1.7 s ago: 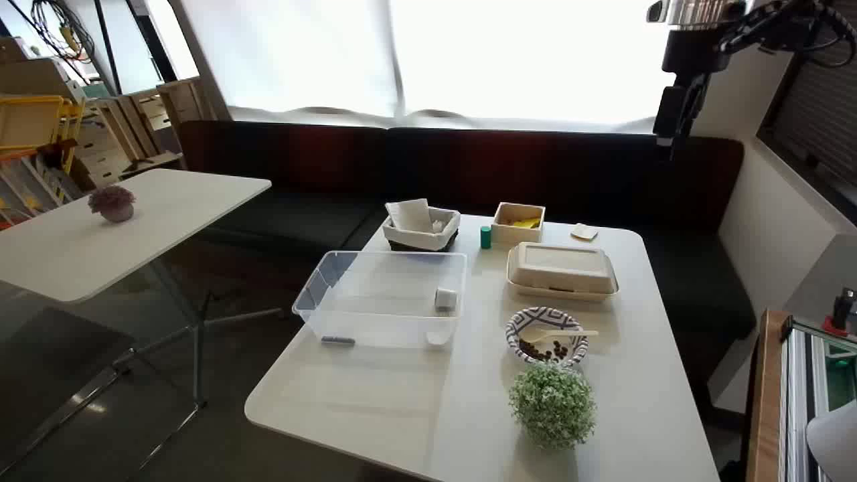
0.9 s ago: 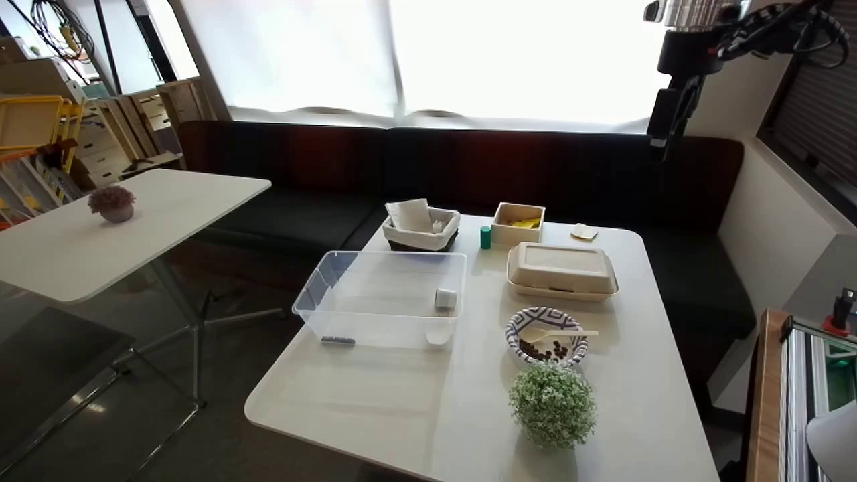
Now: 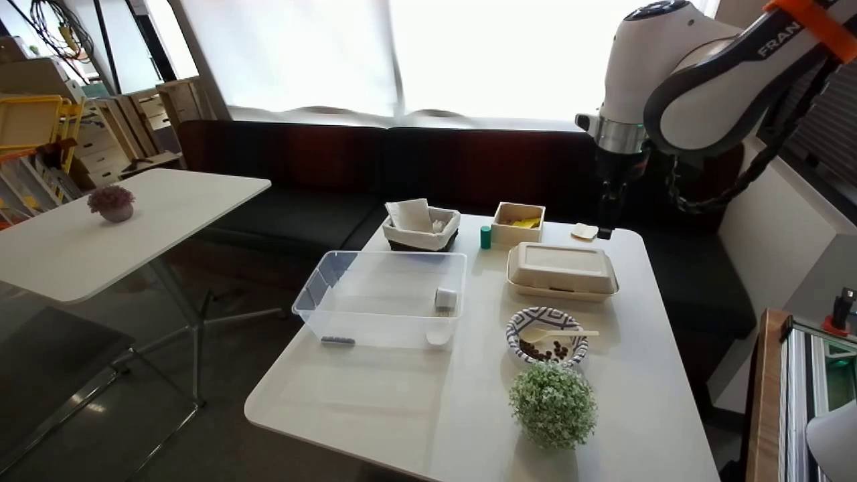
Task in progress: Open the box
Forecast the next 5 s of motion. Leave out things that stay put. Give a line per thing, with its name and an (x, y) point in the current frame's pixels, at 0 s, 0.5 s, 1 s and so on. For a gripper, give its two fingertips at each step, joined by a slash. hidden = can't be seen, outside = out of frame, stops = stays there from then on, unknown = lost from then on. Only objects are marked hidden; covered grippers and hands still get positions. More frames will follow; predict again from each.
gripper: (608, 207)/(604, 236) (606, 200)/(601, 229) (595, 218)/(592, 248) (586, 234)/(584, 265) (582, 239)/(582, 269) (581, 239)/(580, 269) (573, 243)/(573, 273) (566, 252)/(566, 281) (561, 255)/(561, 276) (557, 253)/(557, 272) (556, 242)/(555, 269)

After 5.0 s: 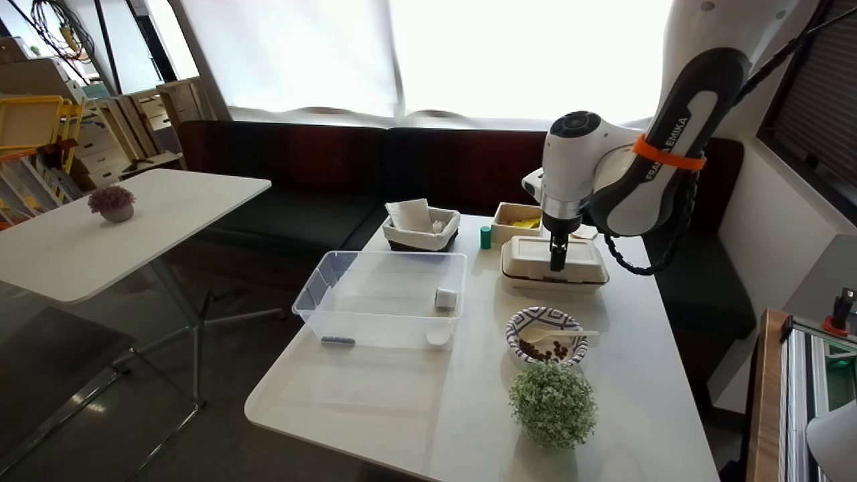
beige clamshell takeout box: (554, 265) (554, 265) (554, 265) (554, 265) (554, 264) (553, 261) (552, 257) (551, 252) (550, 247) (554, 240) (555, 235)
gripper: (556, 242)/(555, 269) (554, 256)/(554, 277) (553, 267)/(552, 274) (556, 277)/(556, 277) (560, 281)/(560, 281) (561, 278)/(561, 279) (560, 265)/(560, 265) (559, 249)/(558, 250) (557, 234)/(557, 235) (562, 218)/(562, 219) (569, 202)/(569, 202)

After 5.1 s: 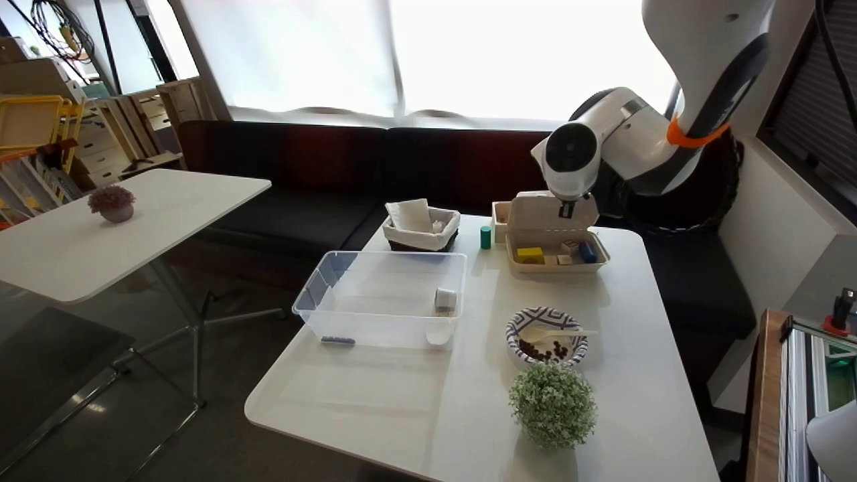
beige clamshell takeout box: (556, 234) (556, 233) (556, 233) (557, 234) (557, 236) (558, 239) (558, 243) (560, 245) (559, 248) (554, 256) (552, 256)
yellow block: (530, 256) (530, 256) (531, 256) (531, 257) (532, 257) (532, 257) (532, 257) (531, 257) (530, 260) (525, 272) (522, 278)
blue block: (587, 253) (588, 253) (588, 253) (588, 253) (588, 253) (589, 254) (589, 254) hidden hidden (588, 276) (588, 282)
gripper: (570, 198)/(569, 198) (575, 192)/(575, 193) (580, 183)/(580, 183) (582, 189)/(581, 189) (576, 219)/(576, 219) (580, 243)/(580, 243) (580, 258)/(580, 258) (580, 267)/(580, 268) (572, 276)/(572, 276) (569, 286)/(569, 286) (566, 301)/(566, 301)

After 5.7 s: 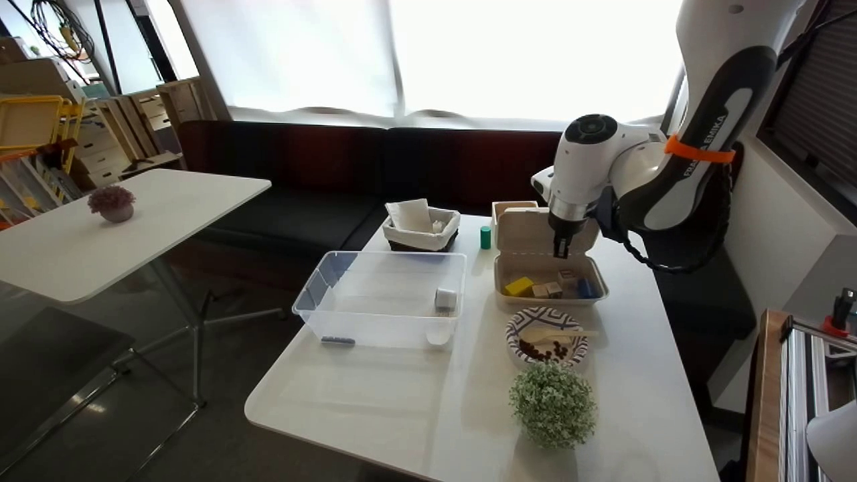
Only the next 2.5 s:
gripper: (557, 255)/(557, 256) (561, 231)/(561, 231) (566, 233)/(566, 233) (575, 239)/(575, 240) (570, 251)/(570, 251) (578, 270)/(575, 284)

